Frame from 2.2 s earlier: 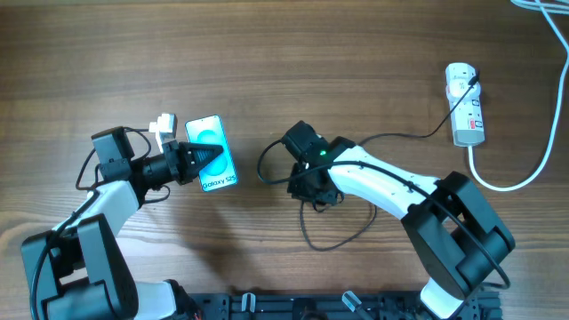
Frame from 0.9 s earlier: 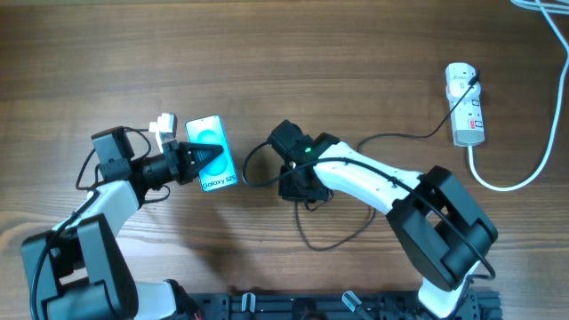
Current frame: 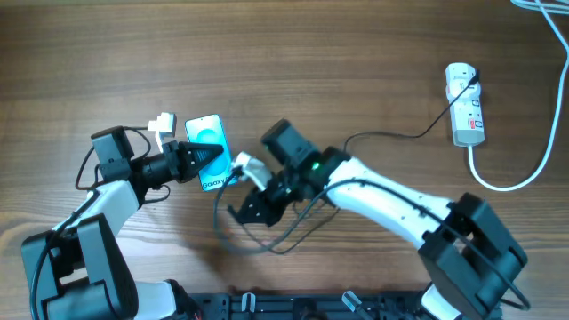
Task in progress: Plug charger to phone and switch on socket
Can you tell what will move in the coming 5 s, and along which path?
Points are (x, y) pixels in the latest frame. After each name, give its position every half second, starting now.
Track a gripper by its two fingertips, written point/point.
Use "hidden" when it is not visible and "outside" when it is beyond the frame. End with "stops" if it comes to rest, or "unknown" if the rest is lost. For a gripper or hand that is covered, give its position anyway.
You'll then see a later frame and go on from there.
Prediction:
robot's right gripper: (239, 219)/(239, 218) (223, 205)/(224, 204) (227, 208)/(227, 208) (226, 204)/(226, 204) (227, 200)/(227, 200) (230, 211)/(230, 210) (229, 204)/(229, 203) (228, 201)/(228, 200) (227, 205)/(227, 205) (227, 210)/(227, 210) (228, 199)/(228, 199)

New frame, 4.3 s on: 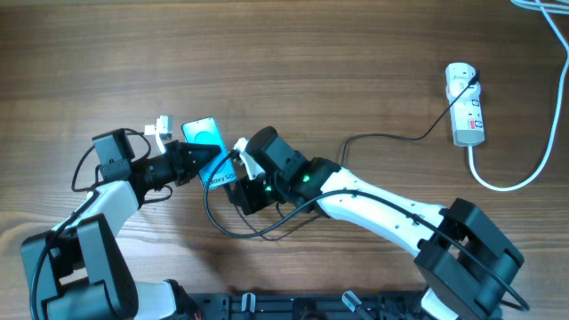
robot's right gripper: (232, 198)/(232, 198) (230, 203)/(230, 203) (229, 208)/(230, 208) (230, 201)/(230, 201) (224, 206)/(224, 206) (227, 199)/(227, 199) (223, 206)/(224, 206) (225, 203)/(226, 203) (225, 204)/(225, 204) (227, 202)/(228, 201) (225, 199)/(226, 199)

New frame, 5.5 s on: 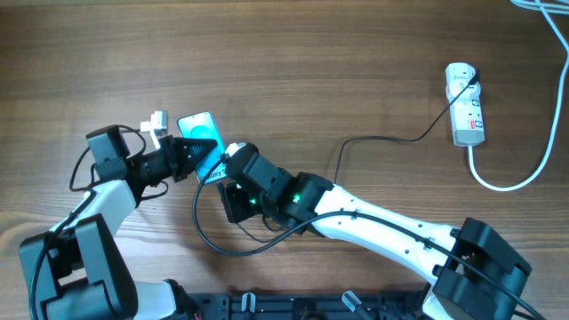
robot's right gripper: (224, 196)/(224, 196) (221, 193)/(221, 192) (219, 188)/(219, 188) (223, 169)/(247, 161) (218, 204)/(243, 193) (217, 208)/(230, 202) (222, 201)/(223, 200) (220, 197)/(221, 197) (219, 194)/(220, 194) (218, 192)/(219, 192) (230, 175)/(269, 164)

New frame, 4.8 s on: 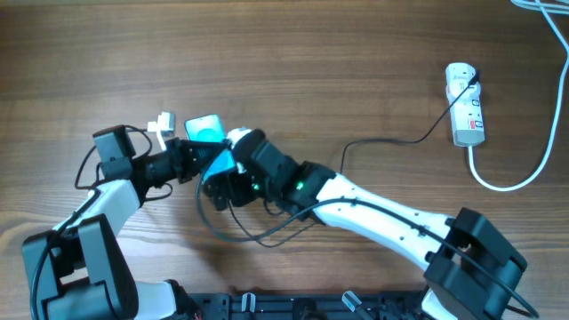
blue Galaxy smartphone: (212, 151) (212, 151) (212, 152) (211, 152) (211, 152) (223, 147) (238, 142) (250, 143) (256, 147) stops
robot's left gripper: (220, 147)/(220, 147) (221, 148)/(221, 148) (220, 149)/(220, 148) (220, 149)/(220, 148) (219, 149)/(220, 148) (217, 159)/(217, 159) (242, 152)/(242, 152) (255, 142)/(256, 142) (257, 147)/(257, 147) (256, 146)/(258, 145) (253, 149)/(262, 147)
robot's right gripper: (205, 188)/(242, 172) (278, 133)/(320, 132) (282, 130)/(325, 129) stops

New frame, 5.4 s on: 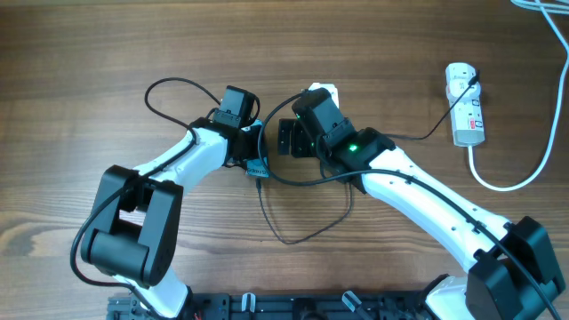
robot's left gripper: (251, 149)/(263, 147) (251, 149)/(263, 147) (252, 148)/(263, 145) (250, 148)/(265, 145) (250, 148)/(266, 145) (250, 148)/(266, 145) (249, 148)/(266, 145) (228, 131)/(238, 127) (206, 137)/(242, 123) stops
robot's right gripper: (282, 130)/(325, 129) (282, 130)/(325, 129) (282, 130)/(325, 129) (282, 130)/(325, 129) (282, 130)/(325, 129) (282, 130)/(325, 129) (282, 130)/(325, 129) (282, 130)/(325, 129) (282, 130)/(325, 129) (279, 124)/(322, 123) (336, 116)/(379, 124)

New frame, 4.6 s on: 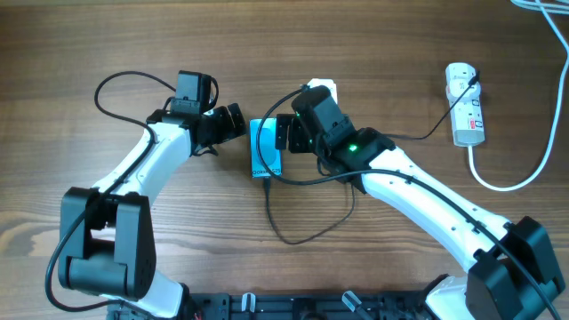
robot's right gripper: (279, 123)/(322, 123) (341, 114)/(384, 123) (378, 64)/(428, 71) (489, 68)/(533, 93) (501, 96)/(536, 124) (480, 105)/(513, 131) (482, 98)/(514, 123) (490, 100)/(523, 125) (479, 100)/(513, 124) stops

